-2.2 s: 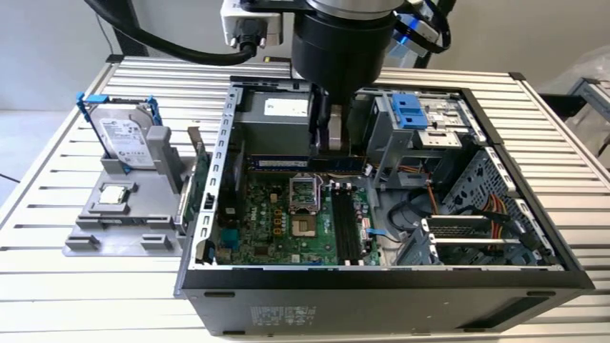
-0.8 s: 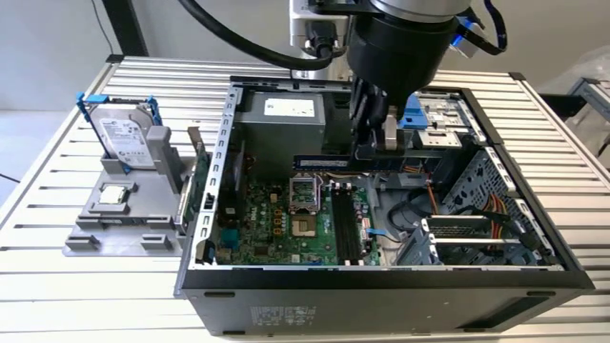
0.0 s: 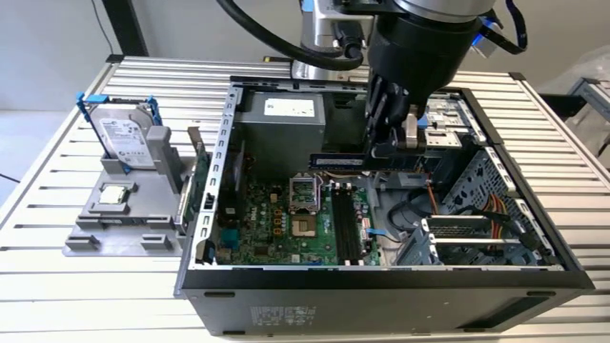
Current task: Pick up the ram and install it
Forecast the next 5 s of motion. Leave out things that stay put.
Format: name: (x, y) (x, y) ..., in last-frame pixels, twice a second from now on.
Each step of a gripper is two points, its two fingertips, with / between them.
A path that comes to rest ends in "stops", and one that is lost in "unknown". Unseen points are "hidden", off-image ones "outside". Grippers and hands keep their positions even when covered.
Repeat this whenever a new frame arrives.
RAM stick: (366, 163) (371, 161) (371, 161) (371, 160) (371, 157) (374, 155) (379, 152) (386, 150) (388, 146) (390, 143) (391, 139)
gripper: (371, 161)/(371, 161) (375, 160)/(375, 160) (375, 160)/(375, 160) (375, 160)/(375, 160) (375, 157)/(375, 157) (376, 154)/(376, 154) (383, 152)/(383, 152) (390, 149)/(390, 149) (396, 147)/(396, 147) (398, 144)/(398, 144) (396, 138)/(396, 138)

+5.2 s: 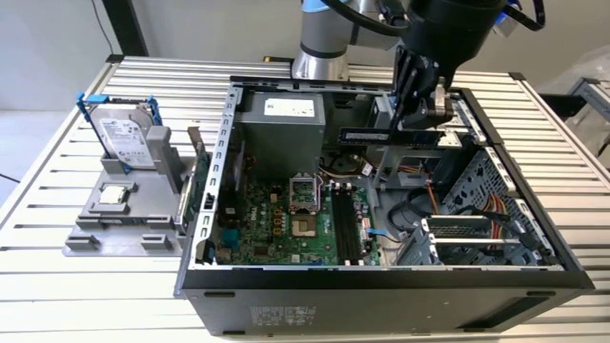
RAM stick: (392, 137) (387, 137) (383, 136) stops
gripper: (395, 137)/(395, 137) (392, 136)/(392, 136) (386, 136)/(386, 136) stops

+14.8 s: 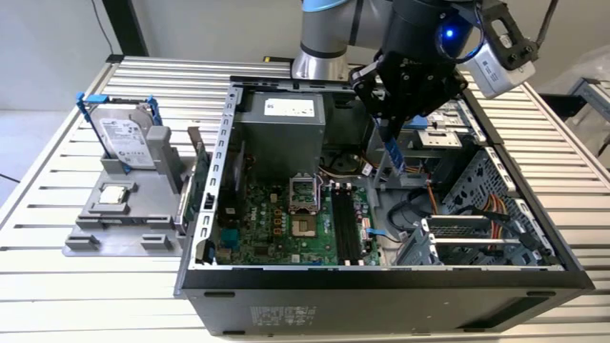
RAM stick: (388, 136) (388, 136) (388, 136) (389, 136) (388, 138) (387, 142) (386, 145) (385, 149) stops
gripper: (387, 137)/(387, 137) (387, 137)/(387, 137) (387, 137)/(387, 137) (388, 137)/(388, 137) (387, 139)/(387, 139) (386, 143)/(386, 143) (384, 147)/(384, 147) (383, 150)/(383, 150) stops

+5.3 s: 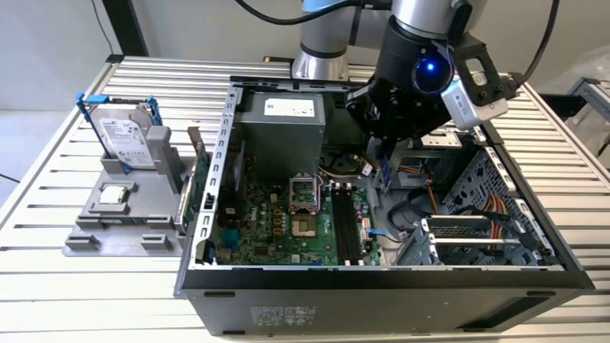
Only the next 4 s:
RAM stick: (383, 152) (382, 157) (381, 163) (380, 169) (379, 173) (378, 178) (377, 182) (376, 187) (374, 191)
gripper: (382, 155)/(382, 155) (382, 158)/(382, 158) (381, 164)/(381, 164) (379, 169)/(379, 169) (378, 173)/(378, 173) (377, 177)/(377, 177) (376, 181)/(376, 181) (375, 186)/(375, 186) (374, 189)/(374, 189)

